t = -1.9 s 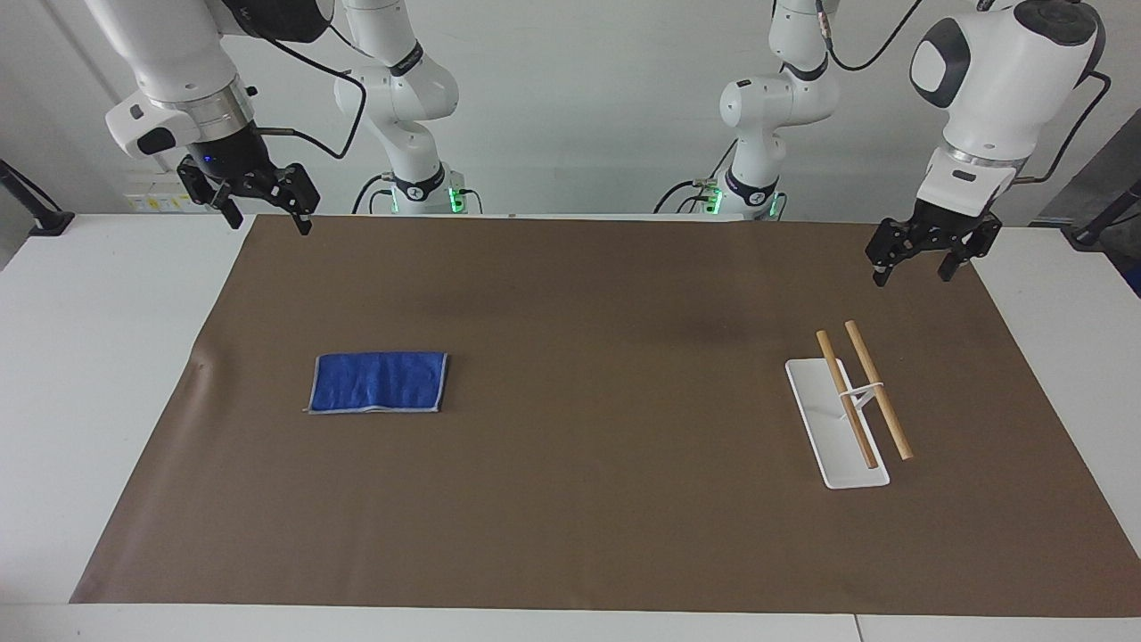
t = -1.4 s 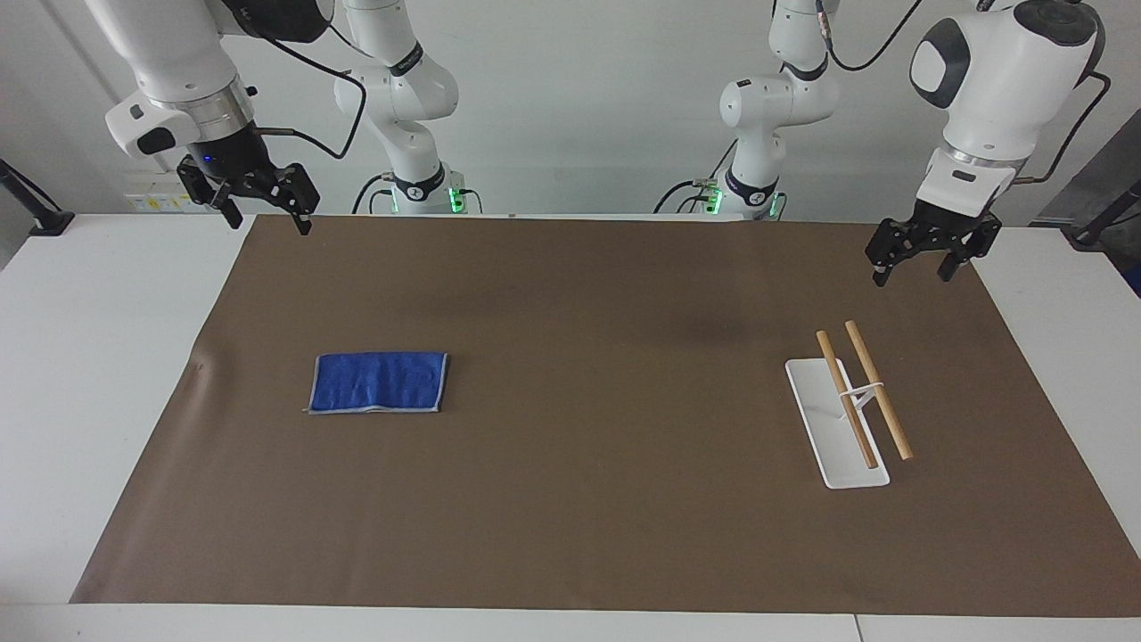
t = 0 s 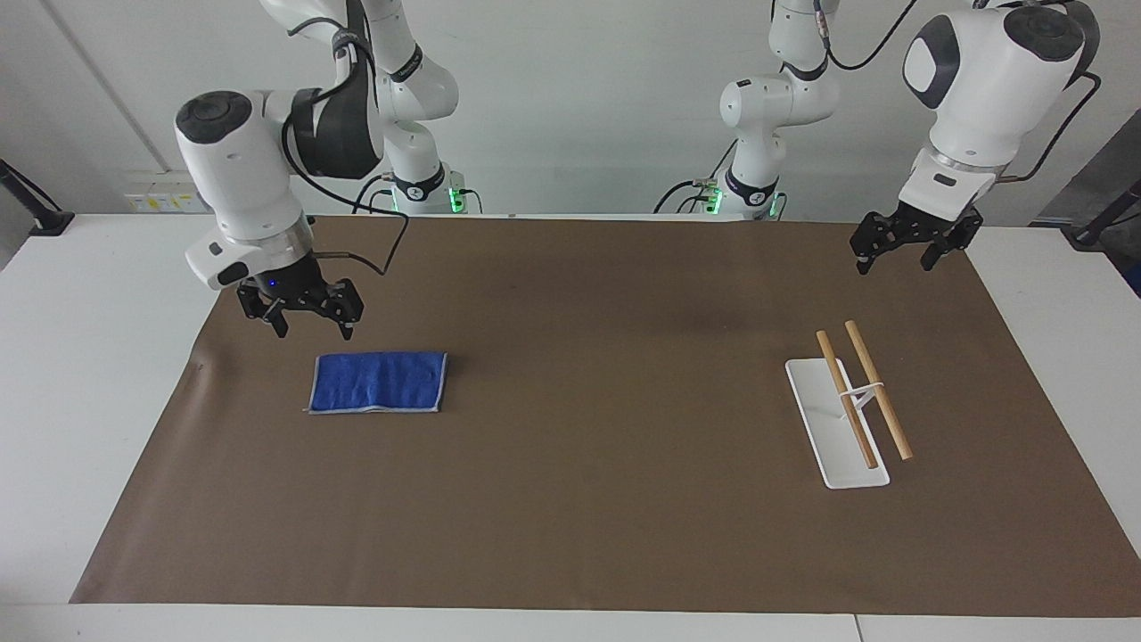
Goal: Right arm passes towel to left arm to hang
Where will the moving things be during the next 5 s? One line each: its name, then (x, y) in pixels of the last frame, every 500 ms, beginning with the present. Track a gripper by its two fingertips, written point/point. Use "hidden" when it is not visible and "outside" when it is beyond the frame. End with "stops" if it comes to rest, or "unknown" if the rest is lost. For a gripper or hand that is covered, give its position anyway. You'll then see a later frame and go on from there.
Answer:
blue towel: (378, 382) (378, 382) (378, 382) (383, 386) (388, 391) (412, 379) (479, 356) (579, 342) (651, 329) (668, 324) (670, 323)
robot's left gripper: (866, 269)/(925, 265) (872, 258)/(932, 253) (879, 257)/(940, 252) (878, 257)/(940, 254) (878, 260)/(939, 257) (879, 267)/(932, 254) (874, 295)/(903, 265) (847, 317)/(845, 282) (775, 318)/(752, 282) (725, 325)/(702, 292) (716, 339)/(700, 316)
robot's right gripper: (285, 331)/(345, 333) (335, 386)/(386, 384) (340, 386)/(388, 382) (358, 390)/(381, 389) (368, 385)/(372, 385) (383, 362)/(387, 362) (465, 344)/(468, 343) (578, 329)/(580, 329) (646, 317)/(648, 317) (656, 314)/(657, 314) (656, 314)/(657, 314)

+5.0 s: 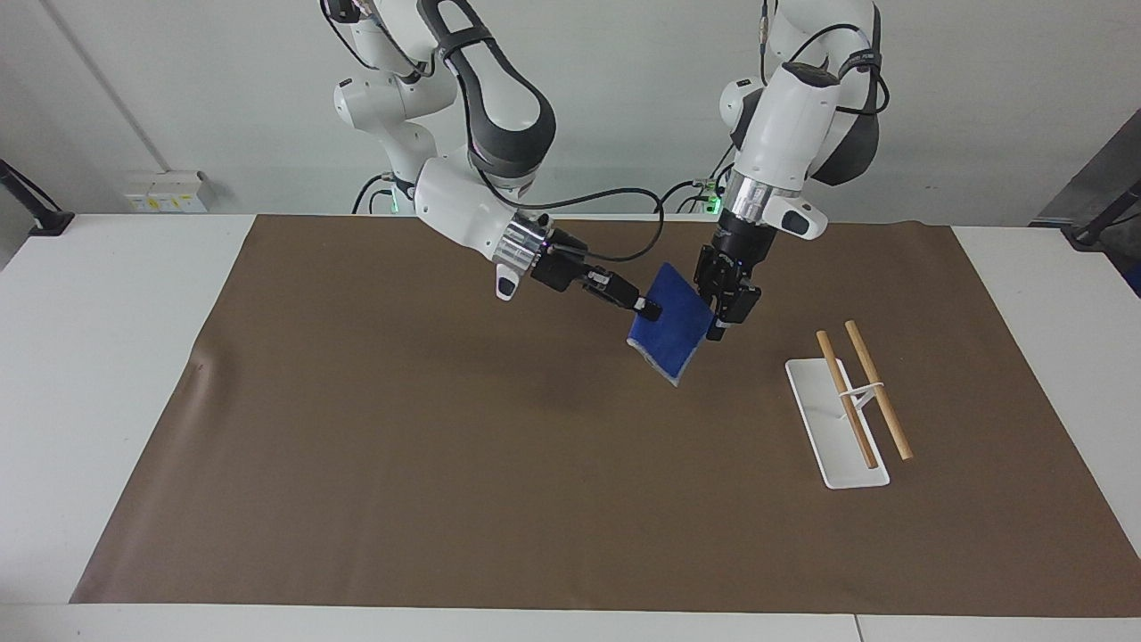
blue towel: (670, 323) (674, 325) (699, 339) (767, 371) (807, 386) (851, 395) (870, 400) (875, 403) (874, 403) (866, 411) (861, 412)
robot's left gripper: (716, 338)/(700, 317) (705, 332)/(704, 330) (724, 344)/(724, 343) (795, 365)/(795, 364) (833, 379)/(833, 379) (918, 386)/(918, 385) (957, 382)/(957, 381) (947, 383)/(947, 382) (939, 387)/(937, 381) (955, 386)/(956, 359) (955, 351)/(973, 320)
robot's right gripper: (656, 314)/(657, 314) (655, 314)/(656, 315) (651, 318)/(652, 318) (577, 359)/(606, 351) (436, 389)/(491, 382) (365, 323)/(426, 320) (290, 262)/(352, 266) (250, 220)/(311, 228) (248, 213)/(308, 221) (231, 215)/(292, 220) (241, 223)/(302, 228)

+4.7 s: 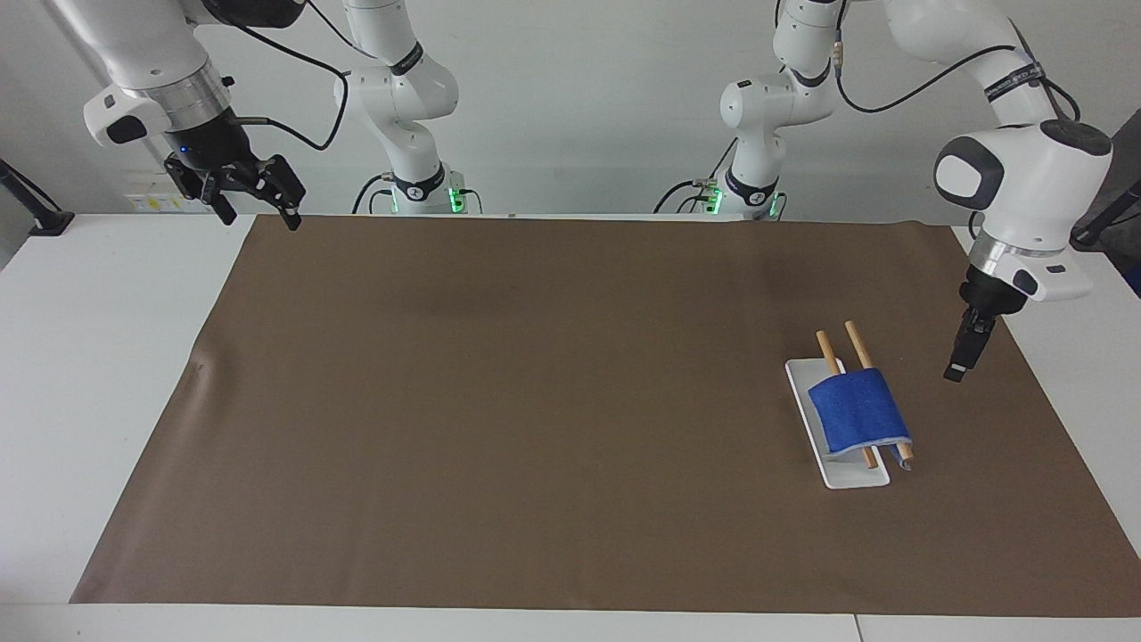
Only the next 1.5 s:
robot's left gripper: (957, 373)/(966, 343) (930, 331)/(958, 303) (904, 254)/(953, 240) (905, 233)/(965, 225)

